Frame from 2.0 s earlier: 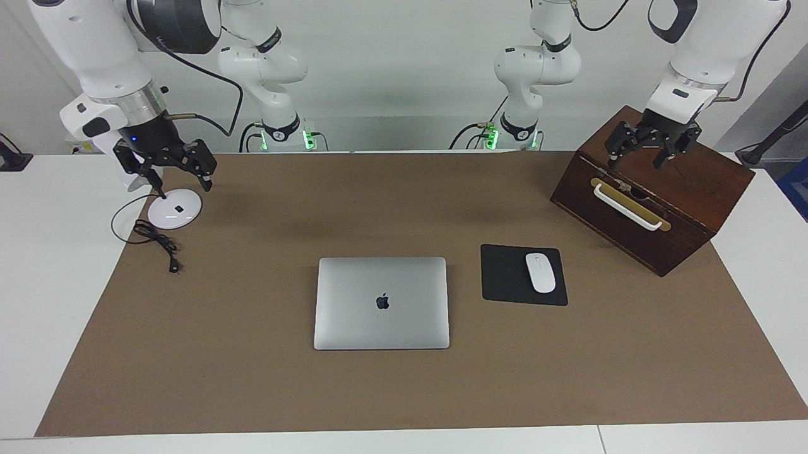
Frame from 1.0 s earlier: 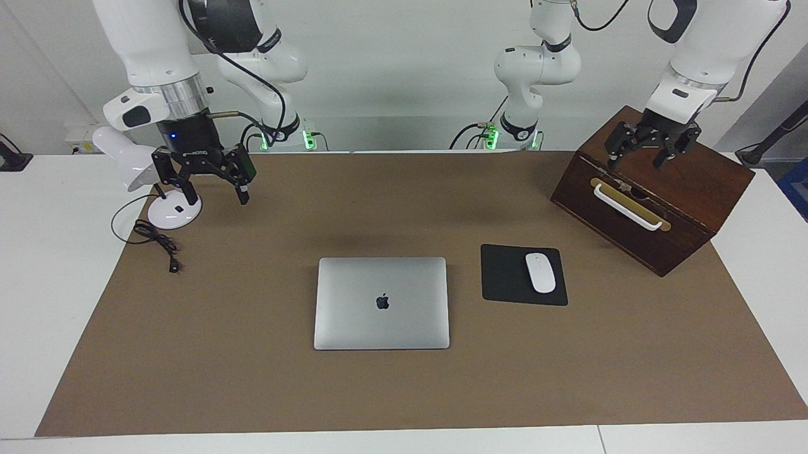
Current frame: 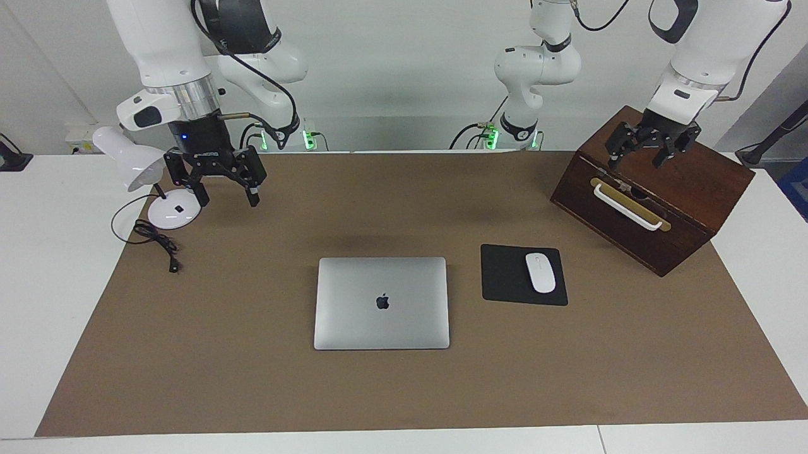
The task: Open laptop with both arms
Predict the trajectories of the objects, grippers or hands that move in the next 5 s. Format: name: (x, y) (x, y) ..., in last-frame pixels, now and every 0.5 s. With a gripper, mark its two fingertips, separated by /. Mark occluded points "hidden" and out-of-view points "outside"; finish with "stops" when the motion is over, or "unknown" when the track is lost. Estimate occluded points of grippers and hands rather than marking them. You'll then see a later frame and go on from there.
robot's left gripper: (613, 165)/(653, 163) (630, 171)/(636, 171) (641, 182)/(641, 182) (616, 218)/(617, 218) (556, 243)/(557, 243) (502, 250)/(502, 250) (460, 253)/(460, 253) (444, 254)/(444, 254) (439, 262)/(440, 262) (439, 267)/(439, 267) (439, 271)/(439, 271)
robot's right gripper: (209, 204)/(255, 204) (236, 206)/(276, 208) (285, 215)/(314, 217) (333, 218)/(352, 220) (375, 215)/(387, 214) (396, 221)/(404, 220) (414, 224)/(423, 222) (407, 229)/(411, 232) (388, 234)/(390, 240) (382, 236)/(385, 242) (381, 238)/(384, 245)

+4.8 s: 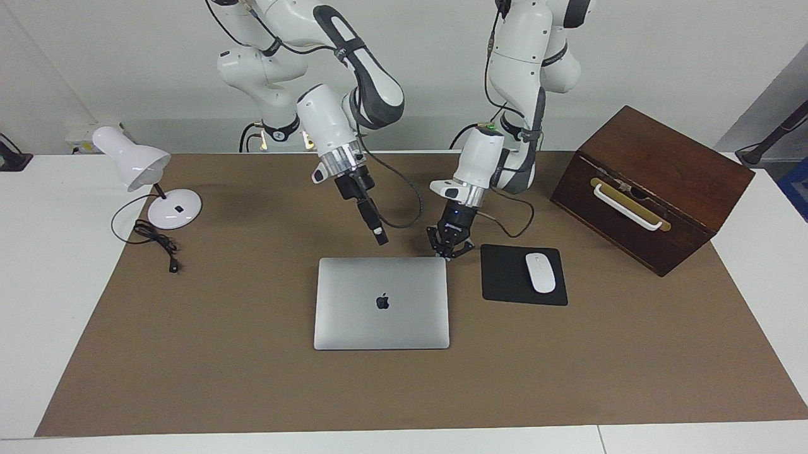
robot's right gripper: (382, 237)/(384, 243) (381, 241)/(383, 249) (381, 250)/(384, 259) (381, 251)/(384, 261) (383, 249)/(386, 259) (384, 247)/(386, 257) (381, 247)/(384, 258) (382, 248)/(386, 258) (382, 248)/(386, 259) stops

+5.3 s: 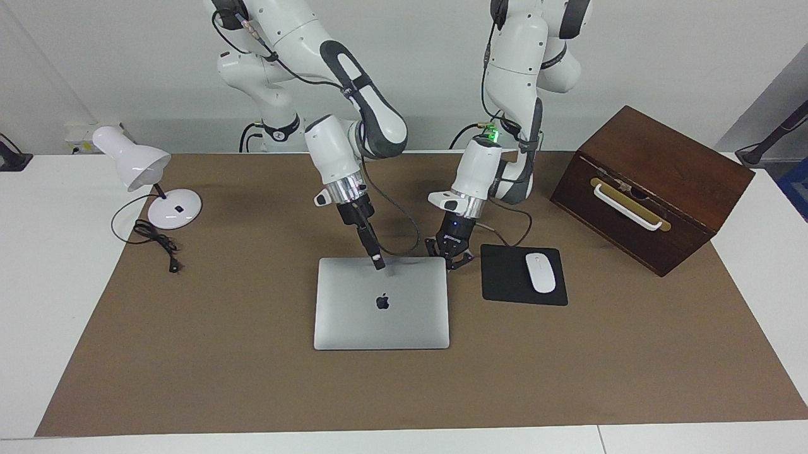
robot's right gripper: (377, 258)/(381, 268) (376, 260)/(380, 271) (386, 266)/(389, 276) (392, 271)/(394, 282) (393, 274)/(396, 287) (391, 273)/(398, 290) (391, 273)/(398, 290) (390, 272)/(399, 289) (389, 272)/(399, 289) (387, 271)/(400, 288) (368, 276)/(385, 295)

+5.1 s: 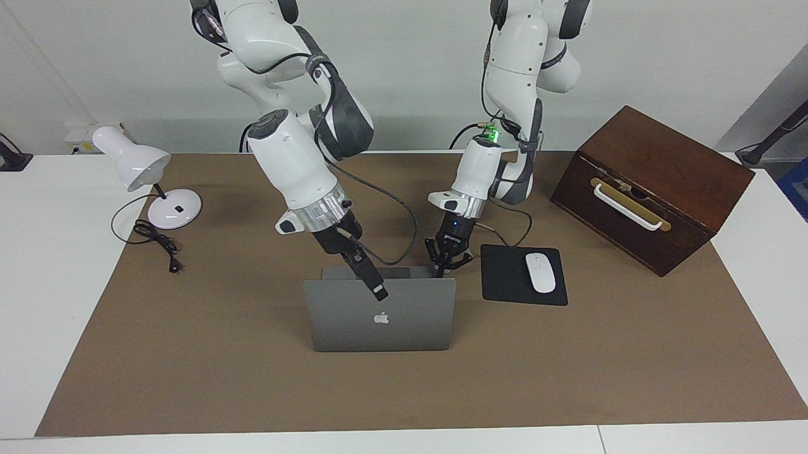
robot's left gripper: (438, 281)/(438, 282) (438, 281)/(438, 282) (438, 281)/(438, 282) (438, 281)/(438, 282) (438, 281)/(438, 282) (438, 281)/(438, 282) (438, 281)/(438, 282) (438, 281)/(438, 282) (446, 285)/(446, 285) (473, 276)/(473, 276) (500, 254)/(501, 254)
robot's right gripper: (366, 277)/(382, 297) (366, 280)/(383, 300) (366, 280)/(383, 300) (366, 280)/(382, 300) (366, 280)/(382, 300) (365, 280)/(383, 300) (365, 281)/(382, 300) (360, 283)/(378, 302) (345, 286)/(367, 303) (333, 287)/(359, 302) (319, 288)/(350, 300)

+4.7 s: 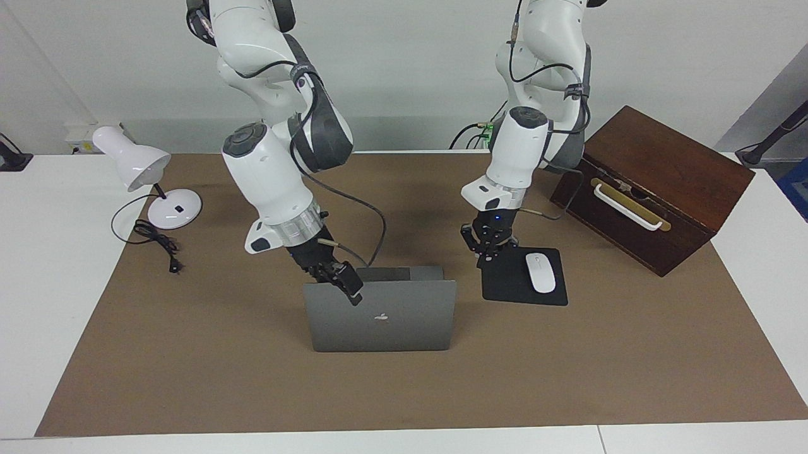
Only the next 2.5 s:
robot's left gripper: (479, 267)/(479, 267) (517, 241)/(526, 242) (552, 220)/(592, 222) (585, 197)/(624, 197) (615, 179)/(653, 176) (626, 164)/(664, 160)
robot's right gripper: (328, 287)/(356, 301) (316, 287)/(348, 298) (307, 284)/(342, 294) (301, 275)/(338, 284) (278, 254)/(317, 262) (221, 212)/(267, 216)

